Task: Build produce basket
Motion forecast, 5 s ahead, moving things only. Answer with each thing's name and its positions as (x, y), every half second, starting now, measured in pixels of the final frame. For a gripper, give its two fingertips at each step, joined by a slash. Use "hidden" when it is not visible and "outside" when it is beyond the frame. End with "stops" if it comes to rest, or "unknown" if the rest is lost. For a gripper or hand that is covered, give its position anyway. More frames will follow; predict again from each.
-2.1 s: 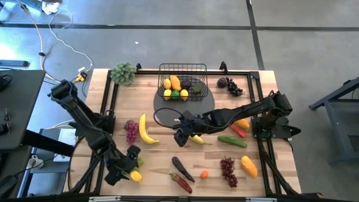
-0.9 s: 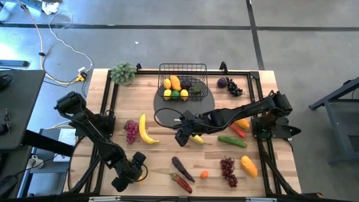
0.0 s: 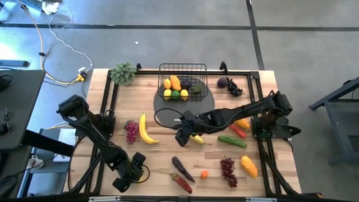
yellow lemon: (137, 176) (137, 176) (145, 168) (159, 136) (164, 99) (162, 74) (165, 72) (167, 76) (168, 80) (171, 88) (171, 88)
robot's left gripper: (140, 173)/(133, 182) (139, 174)/(135, 180) (148, 166)/(145, 172) (162, 134)/(162, 140) (165, 97)/(167, 102) (163, 71)/(166, 76) (166, 71)/(169, 75) (167, 74)/(170, 79) (167, 73)/(171, 80) (164, 71)/(169, 77) (164, 70)/(169, 77)
robot's right gripper: (177, 134)/(183, 128) (177, 134)/(183, 128) (179, 127)/(186, 121) (181, 114)/(189, 109) (183, 105)/(190, 101) (189, 104)/(198, 102) (195, 107)/(204, 105) (201, 105)/(210, 104) (206, 98)/(215, 95) (208, 94)/(216, 90) (214, 88)/(224, 82)

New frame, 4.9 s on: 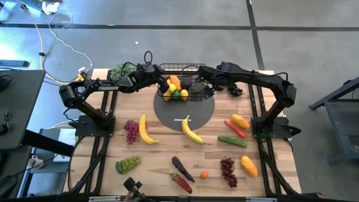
dark purple plum: (222, 83) (222, 83) (222, 83) (222, 83) (222, 83) (222, 83) (222, 83) (217, 74) (212, 65) (205, 63) (197, 69)
robot's left gripper: (164, 70)/(169, 77) (163, 70)/(169, 76) (163, 70)/(169, 76) (162, 69)/(168, 75) (162, 69)/(168, 75) (162, 69)/(168, 75) (162, 69)/(168, 75) (161, 68)/(167, 74) (161, 66)/(167, 72) (158, 63)/(165, 68) (163, 67)/(169, 73)
robot's right gripper: (211, 91)/(220, 85) (220, 80)/(230, 74) (221, 79)/(229, 72) (219, 84)/(226, 78) (218, 84)/(225, 78) (217, 87)/(225, 82) (219, 87)/(224, 84) (220, 82)/(225, 78) (214, 65)/(220, 62) (202, 67)/(207, 63) (194, 75)/(198, 71)

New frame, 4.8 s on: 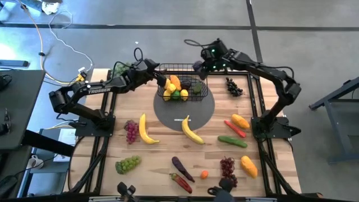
dark purple plum: (198, 66) (196, 73) (193, 77) (194, 78) stops
robot's left gripper: (160, 64)/(167, 70) (165, 73)/(170, 79) (165, 83)/(170, 90) (157, 85)/(161, 93) stops
robot's right gripper: (196, 71)/(200, 67) (193, 79)/(197, 76) (192, 81)/(198, 75) (195, 80)/(202, 76) (199, 88)/(206, 83) (203, 104)/(211, 97) (215, 110)/(223, 102) (226, 113)/(235, 105) (232, 120)/(240, 114) (233, 122)/(241, 116) (236, 120)/(241, 117)

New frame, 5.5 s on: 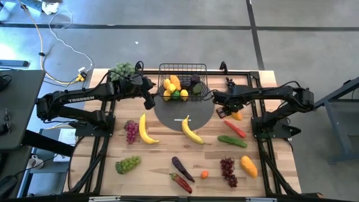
orange mango: (234, 113) (223, 94) (208, 70) (195, 63) (186, 71) (182, 75) stops
robot's left gripper: (156, 85)/(159, 93) (154, 83)/(158, 91) (154, 83)/(159, 91) (154, 84)/(158, 91) (154, 84)/(158, 91) (154, 84)/(158, 91) (154, 83)/(158, 91) (154, 84)/(158, 91) (153, 98)/(156, 105) (153, 106)/(158, 112) (150, 116)/(155, 122)
robot's right gripper: (229, 112)/(233, 109) (219, 91)/(224, 89) (202, 68)/(206, 67) (183, 65)/(187, 62) (180, 76)/(182, 71) (180, 77)/(184, 71) (179, 72)/(184, 65) (182, 75)/(188, 68) (188, 86)/(194, 79) (197, 93)/(202, 84) (210, 95)/(215, 86)

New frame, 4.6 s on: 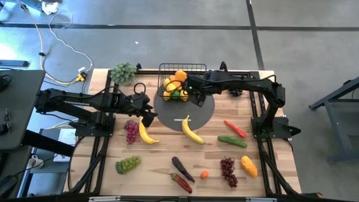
robot's left gripper: (153, 108)/(157, 115) (149, 118)/(154, 123) (147, 121)/(152, 127) (147, 124)/(152, 129) (146, 124)/(151, 129) (147, 124)/(151, 130) (146, 127)/(150, 133) stops
robot's right gripper: (199, 94)/(204, 85) (212, 95)/(217, 86) (219, 94)/(226, 85) (230, 108)/(238, 102) (233, 122)/(241, 117) (240, 141)/(247, 135) (244, 154)/(251, 148) (243, 165)/(251, 159) (243, 168)/(251, 162) (245, 168)/(251, 163) (243, 168)/(248, 165)

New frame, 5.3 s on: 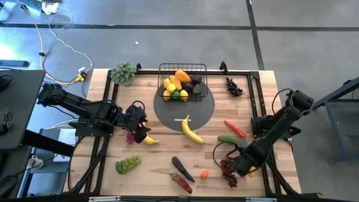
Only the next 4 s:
orange mango: (247, 167) (234, 147) (218, 121) (199, 91) (192, 82) (189, 79) stops
robot's left gripper: (148, 122)/(151, 129) (148, 110)/(152, 118) (148, 99)/(153, 106) (146, 90)/(151, 97) (144, 84)/(151, 88) (143, 82)/(150, 86) (145, 85)/(152, 89) (147, 88)/(154, 92) (143, 95)/(151, 96)
robot's right gripper: (242, 163)/(247, 161) (231, 147)/(236, 146) (211, 124)/(216, 123) (196, 93)/(200, 91) (194, 67)/(198, 64) (186, 73)/(189, 68) (184, 80)/(186, 75) (184, 79)/(188, 71) (185, 74)/(191, 66)

